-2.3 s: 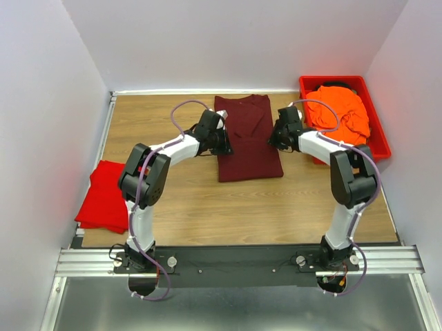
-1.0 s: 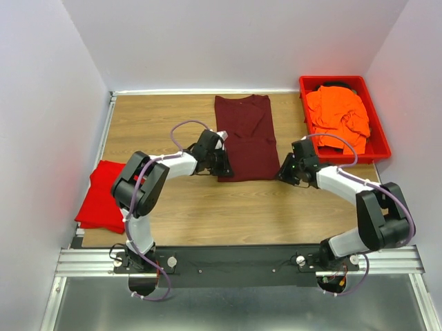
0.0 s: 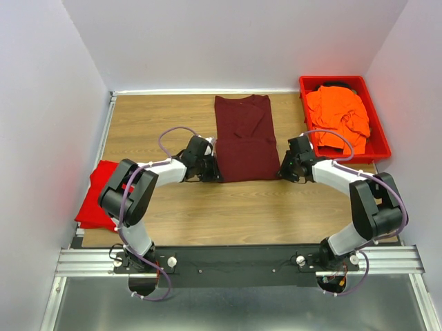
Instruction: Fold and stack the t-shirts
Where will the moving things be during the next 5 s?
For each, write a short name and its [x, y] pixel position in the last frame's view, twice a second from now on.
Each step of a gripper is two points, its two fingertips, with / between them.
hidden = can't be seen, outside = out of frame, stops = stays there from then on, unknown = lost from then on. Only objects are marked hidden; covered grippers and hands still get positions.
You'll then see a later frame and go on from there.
maroon t-shirt: [247, 140] [247, 140] [247, 140] [246, 141] [246, 142] [245, 152] [244, 160] [244, 162] [242, 154] [242, 149] [243, 143]
robot's left gripper: [223, 179]/[223, 179] [215, 175]/[220, 175] [214, 179]/[221, 178] [219, 177]/[224, 176] [224, 178]/[224, 178] [217, 188]/[217, 188] [214, 199]/[214, 199] [213, 181]/[213, 181] [213, 156]/[213, 156] [216, 136]/[216, 136] [215, 126]/[220, 124]
robot's right gripper: [278, 175]/[280, 176] [279, 172]/[286, 175] [278, 175]/[285, 178] [277, 172]/[282, 174] [277, 172]/[277, 172] [279, 184]/[279, 184] [283, 194]/[283, 194] [284, 173]/[284, 173] [276, 155]/[276, 155] [272, 137]/[272, 137] [265, 116]/[276, 122]

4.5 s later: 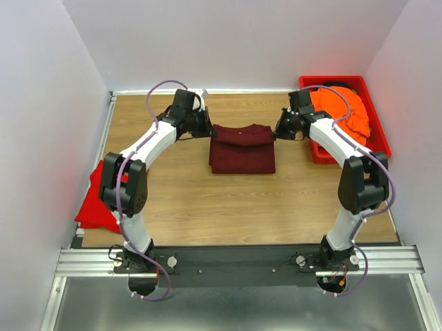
maroon t-shirt: [242, 149] [243, 143] [244, 141] [244, 140] [246, 140] [246, 154] [241, 189] [240, 193] [239, 197] stops
robot's left gripper: [216, 134]/[216, 134] [213, 125]/[219, 123] [217, 115]/[218, 115] [224, 119]/[224, 119] [220, 120]/[221, 120] [218, 130]/[219, 130] [215, 160]/[216, 159] [204, 151]/[210, 150] [209, 163]/[215, 164] [213, 169]/[217, 169] [216, 170]/[216, 170]
robot's right gripper: [272, 135]/[272, 135] [265, 114]/[276, 120] [261, 129]/[273, 133] [256, 122]/[263, 123] [256, 119]/[263, 121] [257, 126]/[263, 128] [258, 169]/[266, 172] [264, 169]/[274, 172] [269, 176]/[278, 178] [270, 179]/[277, 181] [271, 183]/[276, 184]

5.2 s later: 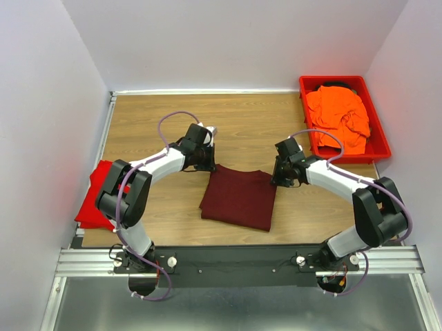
maroon t-shirt: [239, 197] [241, 192] [243, 182] [243, 179] [243, 179] [242, 179] [243, 176] [244, 174] [235, 168] [200, 161] [170, 147]
robot's left gripper: [216, 170]/[216, 170] [217, 165]/[217, 165] [212, 158]/[213, 158] [207, 138]/[212, 138] [206, 166]/[218, 166] [207, 171]/[219, 172] [211, 176]/[222, 176] [223, 175]/[223, 175] [212, 164]/[212, 164] [174, 163]/[174, 163] [146, 145]/[146, 145]
robot's right gripper: [272, 182]/[274, 183] [276, 177]/[276, 177] [279, 166]/[279, 166] [276, 152]/[285, 156] [263, 169]/[271, 170] [263, 172]/[271, 173] [263, 166]/[269, 167] [262, 164]/[269, 165] [262, 155]/[270, 157] [262, 158]/[270, 160] [260, 159]/[268, 161]

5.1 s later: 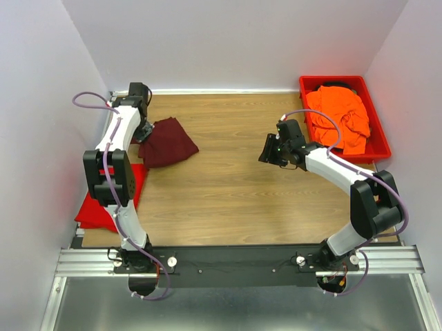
maroon t-shirt: [165, 143] [146, 151] [133, 154] [124, 156] [116, 159] [117, 163] [119, 170] [115, 181] [112, 191] stops
robot's left gripper: [143, 142]/[143, 142] [125, 152]/[125, 152] [114, 148]/[114, 148] [107, 145]/[107, 145] [99, 141]/[99, 141] [102, 146]/[102, 146] [101, 163]/[101, 163] [95, 196]/[97, 193] [83, 194]/[97, 174] [138, 160]/[156, 147] [210, 141]/[230, 138]
robot's right gripper: [260, 159]/[268, 161] [259, 160]/[267, 161] [259, 160]/[267, 162] [258, 160]/[267, 162] [258, 160]/[267, 162] [259, 160]/[266, 162] [259, 160]/[266, 162] [259, 161]/[267, 163] [260, 164]/[268, 165] [261, 161]/[269, 163] [271, 147]/[280, 150]

